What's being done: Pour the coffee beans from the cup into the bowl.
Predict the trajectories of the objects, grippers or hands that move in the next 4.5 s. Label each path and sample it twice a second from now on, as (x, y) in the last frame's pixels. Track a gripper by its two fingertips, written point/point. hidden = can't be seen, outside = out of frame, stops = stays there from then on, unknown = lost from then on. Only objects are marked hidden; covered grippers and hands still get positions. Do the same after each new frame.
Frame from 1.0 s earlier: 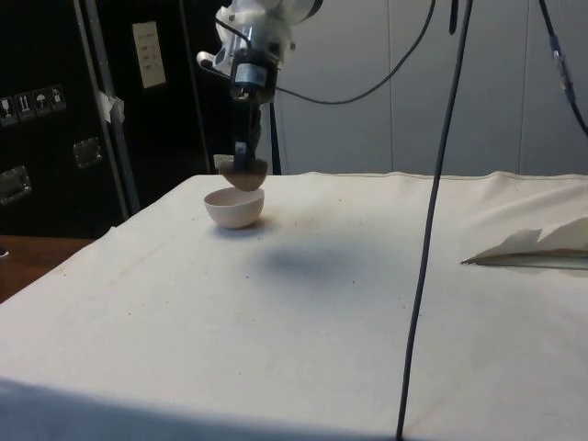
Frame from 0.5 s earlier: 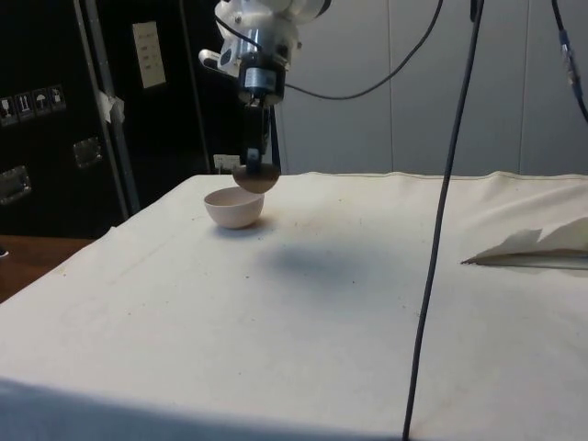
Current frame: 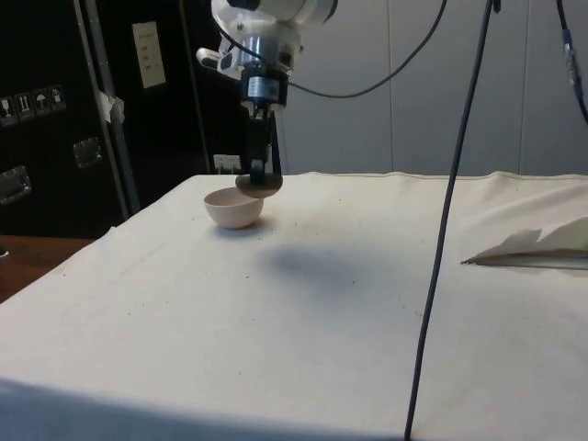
small brown cup: (259, 185) (263, 189) (264, 197) (263, 206) (262, 216) (266, 226) (274, 232) (275, 237) (271, 250) (267, 264)
black robot gripper: (257, 186)/(260, 178) (262, 193)/(264, 185) (263, 202)/(265, 193) (263, 212)/(265, 202) (262, 222)/(265, 211) (267, 233)/(267, 221) (277, 241)/(271, 227) (277, 247)/(271, 232) (275, 260)/(269, 243) (273, 272)/(266, 255)

